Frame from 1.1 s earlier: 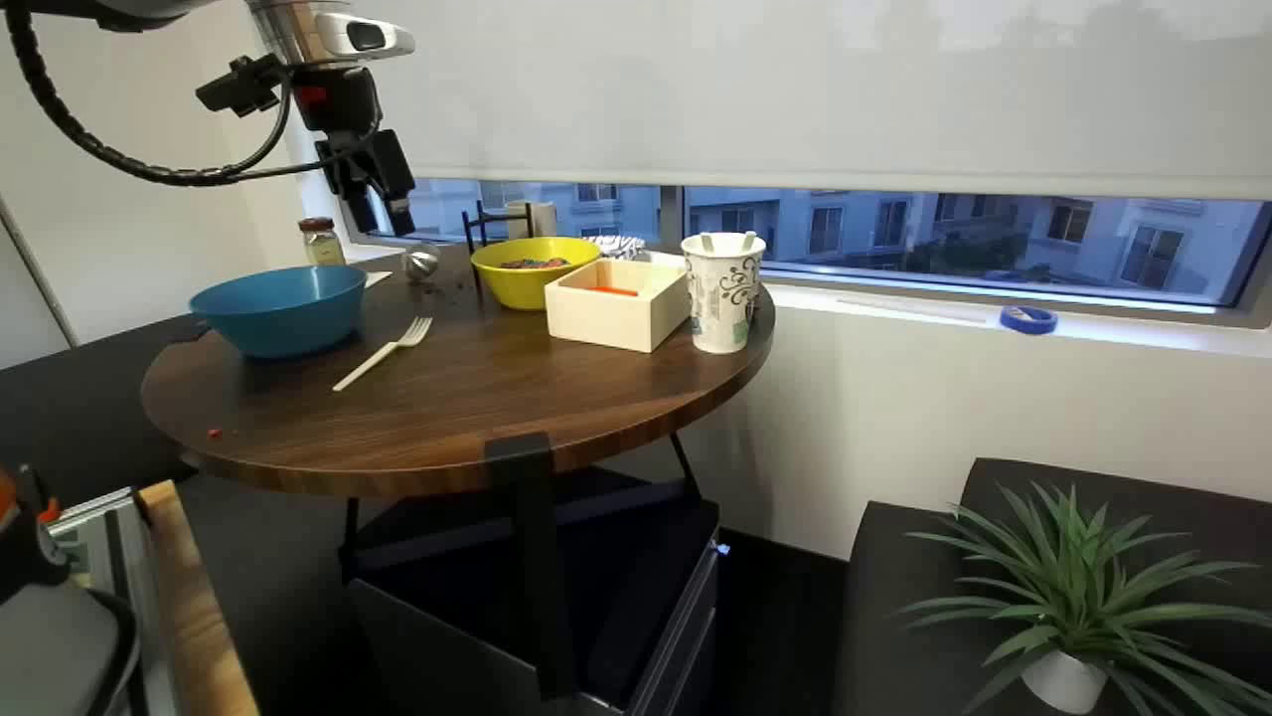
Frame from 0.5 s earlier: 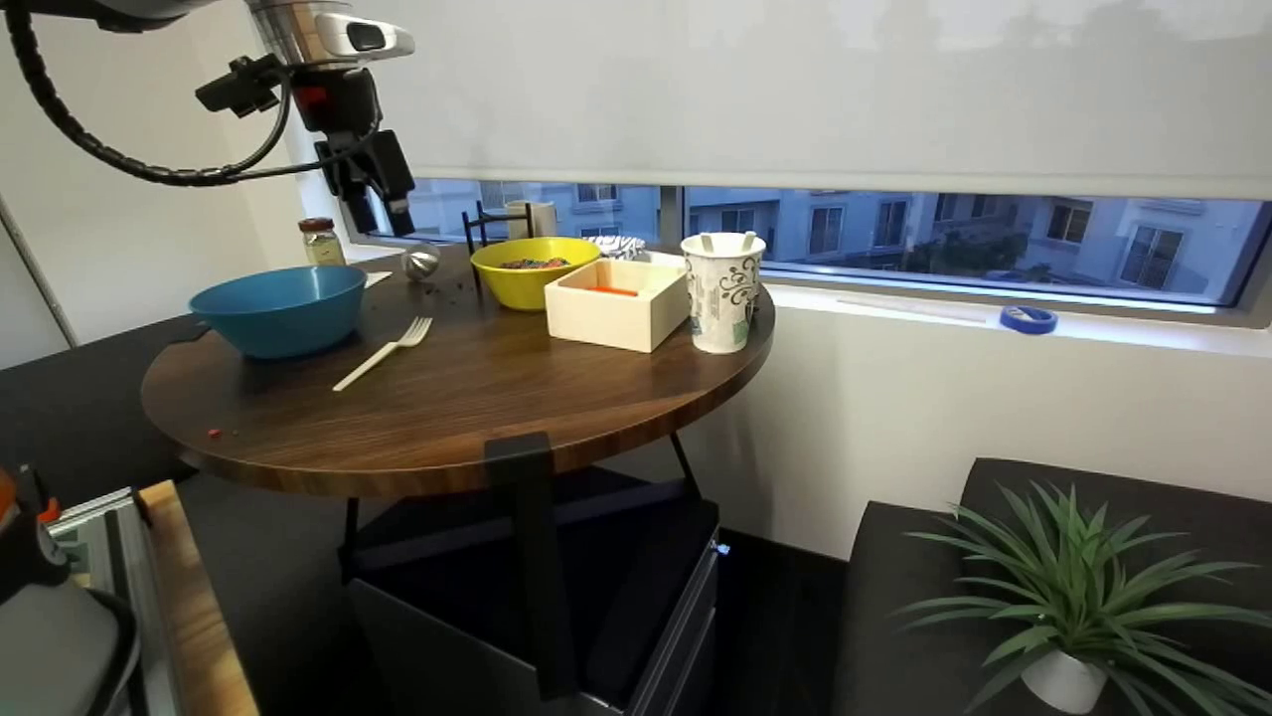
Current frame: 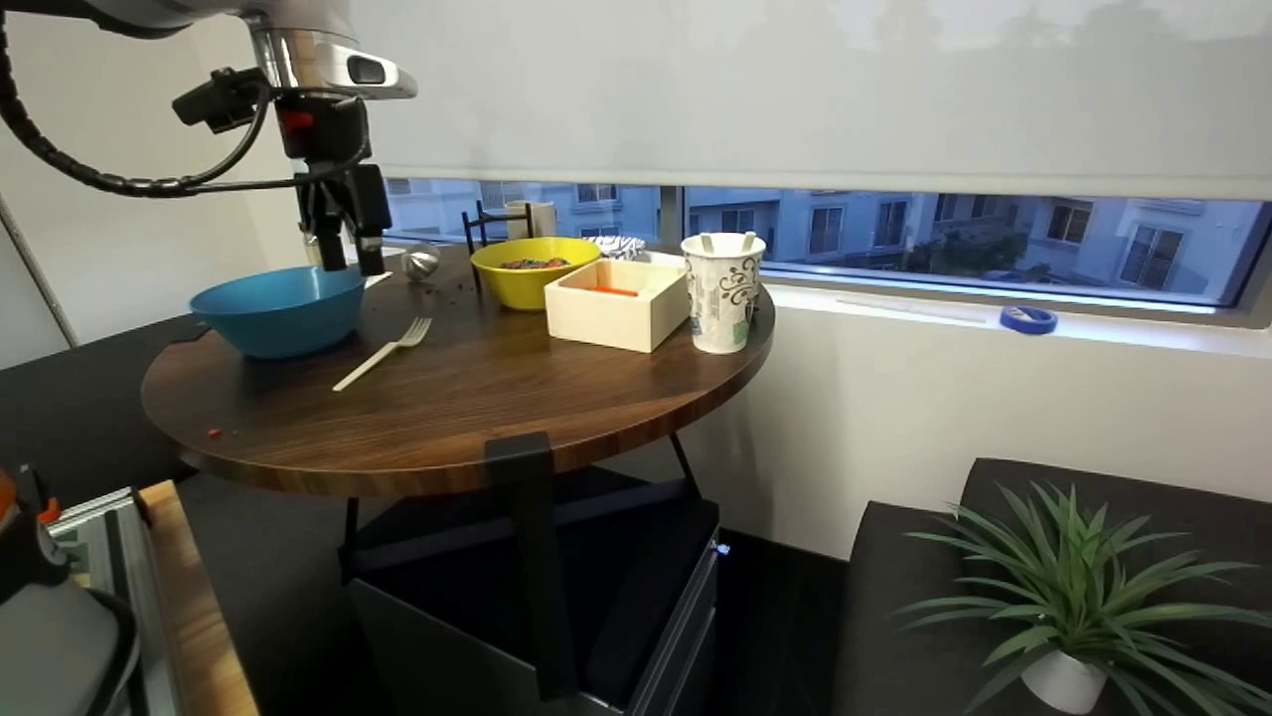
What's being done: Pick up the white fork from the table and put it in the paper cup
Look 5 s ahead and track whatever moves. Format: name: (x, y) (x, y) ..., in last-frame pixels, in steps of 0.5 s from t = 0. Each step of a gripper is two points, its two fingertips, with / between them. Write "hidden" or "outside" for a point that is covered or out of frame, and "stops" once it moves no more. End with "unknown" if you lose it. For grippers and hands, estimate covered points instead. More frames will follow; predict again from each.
white plastic fork: (386, 352) (386, 352) (386, 352) (386, 352) (386, 352) (395, 341) (423, 309) (450, 276) (468, 256) (501, 238) (576, 219)
gripper: (375, 273)/(338, 270) (377, 293)/(340, 285) (395, 311)/(345, 299) (396, 340)/(343, 328) (403, 357)/(362, 346) (392, 357)/(378, 353) (393, 351)/(386, 350) (442, 292)/(436, 292) (472, 255)/(466, 255) (495, 245)/(489, 247) (571, 200)/(564, 205)

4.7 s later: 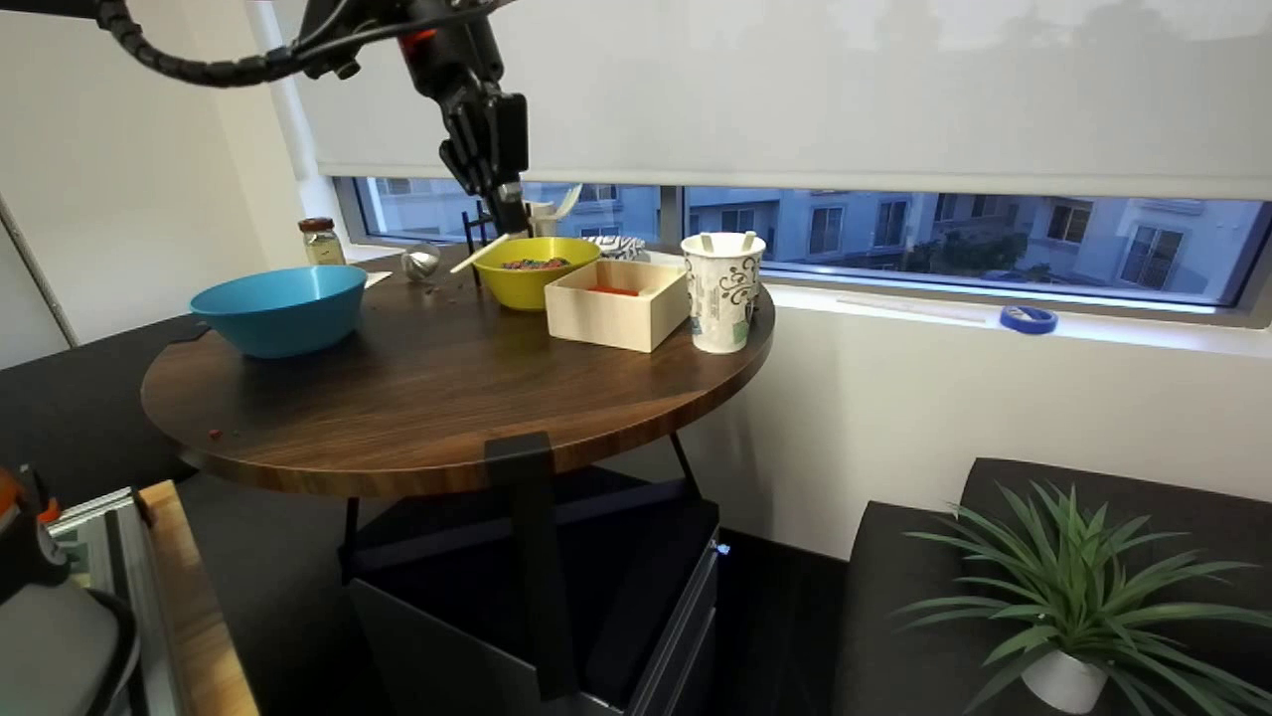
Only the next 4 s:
white plastic fork: (519, 229) (604, 214) (668, 211) (692, 214) (696, 212) (693, 213) (698, 234) (712, 273) (712, 273)
gripper: (519, 231)/(513, 234) (603, 197)/(596, 203) (682, 207)/(673, 214) (697, 209)/(688, 216) (704, 207)/(694, 214) (693, 201)/(684, 208) (705, 211)/(684, 226) (719, 171)/(660, 212) (643, 122)/(585, 154)

